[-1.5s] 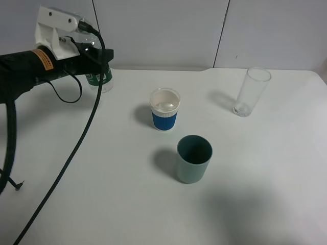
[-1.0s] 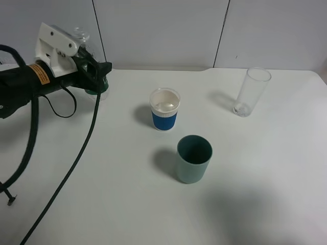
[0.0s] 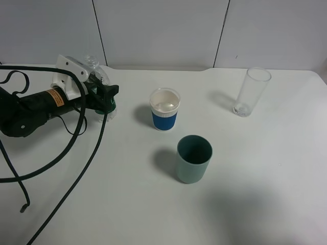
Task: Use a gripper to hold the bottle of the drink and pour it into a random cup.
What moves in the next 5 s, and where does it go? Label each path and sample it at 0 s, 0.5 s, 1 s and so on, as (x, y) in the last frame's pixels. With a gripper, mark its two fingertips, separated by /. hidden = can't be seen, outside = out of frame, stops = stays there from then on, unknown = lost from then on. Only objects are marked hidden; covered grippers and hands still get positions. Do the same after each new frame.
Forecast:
black gripper: (119, 89)/(99, 80) (118, 87)/(98, 79) (113, 87)/(94, 79) (113, 89)/(95, 81) (116, 92)/(93, 79) (109, 94)/(78, 80) (92, 96)/(58, 83) (74, 88)/(34, 78) (34, 62)/(12, 54) outside outside

